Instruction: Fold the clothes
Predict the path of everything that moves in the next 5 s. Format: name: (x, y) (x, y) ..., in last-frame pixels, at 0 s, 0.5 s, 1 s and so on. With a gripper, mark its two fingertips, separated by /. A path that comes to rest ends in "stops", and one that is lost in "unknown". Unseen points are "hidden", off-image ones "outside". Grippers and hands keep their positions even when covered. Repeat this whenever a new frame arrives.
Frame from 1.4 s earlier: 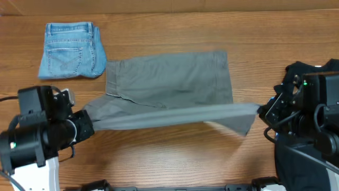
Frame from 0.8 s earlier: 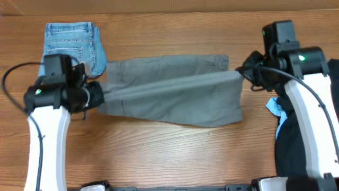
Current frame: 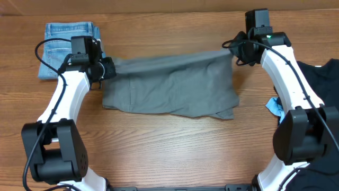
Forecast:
robot's left gripper: (107, 70)/(111, 69) (96, 94)/(111, 89) (108, 102)/(111, 101) (107, 100)/(107, 100) (104, 99)/(104, 99) (99, 101)/(110, 97) (110, 91)/(110, 91) (134, 87)/(135, 87) (150, 85)/(150, 85) (141, 47)/(143, 47) (114, 74)/(124, 74)
robot's right gripper: (236, 49)/(242, 53) (249, 71)/(267, 84) (230, 99)/(245, 107) (236, 103)/(236, 103) (235, 113)/(235, 113) (230, 82)/(241, 88) (219, 73)/(221, 75) (220, 64)/(223, 66) (222, 75)/(226, 76) (212, 92)/(216, 93) (223, 106)/(230, 108)

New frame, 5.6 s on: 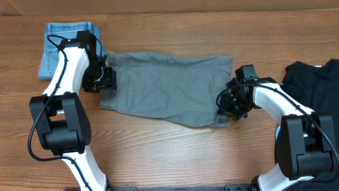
gray shorts: (168, 88) (190, 89) (190, 89) (193, 89) (168, 94) (167, 90) (183, 99) (183, 99) (181, 95) (183, 94) (182, 93)
robot's left gripper: (100, 91)/(116, 89) (102, 92)/(121, 88) (120, 96)/(139, 92) (139, 94)/(141, 93) (112, 85)/(113, 85) (147, 68)/(147, 68) (188, 92)/(196, 94) (173, 82)/(189, 83) (150, 71)/(155, 71) (143, 91)/(157, 91) (156, 110)/(156, 110)
robot's right gripper: (220, 113)/(220, 113) (242, 109)/(253, 115) (242, 100)/(251, 106) (229, 100)/(238, 104) (229, 102)/(238, 106) (229, 102)/(238, 106) (228, 101)/(238, 106) (227, 100)/(238, 104) (198, 92)/(204, 92) (207, 116)/(210, 117) (207, 116)/(210, 117)

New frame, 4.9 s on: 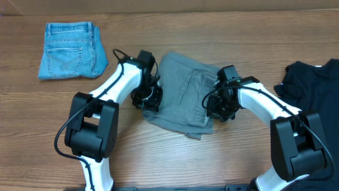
gray shorts: (183, 94) (177, 85) (176, 85) (178, 85) (181, 86) (179, 86) (148, 68) (74, 29) (72, 41) (69, 48) (69, 48)
robot's left gripper: (157, 110)/(157, 110) (141, 77)/(145, 76) (135, 85)/(152, 81) (138, 100)/(159, 93) (155, 99)/(171, 86) (170, 99)/(171, 98) (135, 65)/(135, 65) (70, 26)/(70, 26) (67, 58)/(74, 45) (21, 75)/(28, 57) (61, 61)/(61, 61)
robot's right gripper: (208, 116)/(210, 117) (205, 111)/(207, 112) (196, 77)/(198, 77) (201, 87)/(202, 88) (201, 89)/(202, 89) (199, 93)/(200, 93) (207, 76)/(207, 76) (209, 81)/(209, 81) (209, 84)/(210, 84) stops

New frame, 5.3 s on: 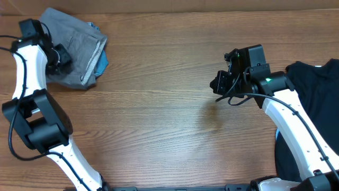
robot's left gripper: (58, 66)/(68, 60) (47, 53)/(84, 47) (51, 80)/(92, 77) (52, 79)/(93, 76) (52, 79)/(93, 76) (52, 79)/(93, 76) (52, 79)/(93, 76) (52, 79)/(93, 76) (52, 79)/(92, 76) (43, 41)/(90, 48) (71, 86)/(110, 94)
robot's right gripper: (212, 85)/(212, 85) (233, 63)/(249, 62) (250, 93)/(285, 85) (249, 110)/(282, 105) (253, 94)/(288, 90) (243, 112)/(271, 111) (239, 112)/(265, 112) stops

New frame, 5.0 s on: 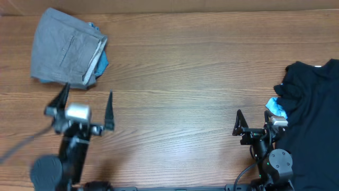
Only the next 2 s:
robot's left gripper: (71, 86)/(110, 94) (87, 103)/(120, 108) (95, 110)/(123, 114) stops

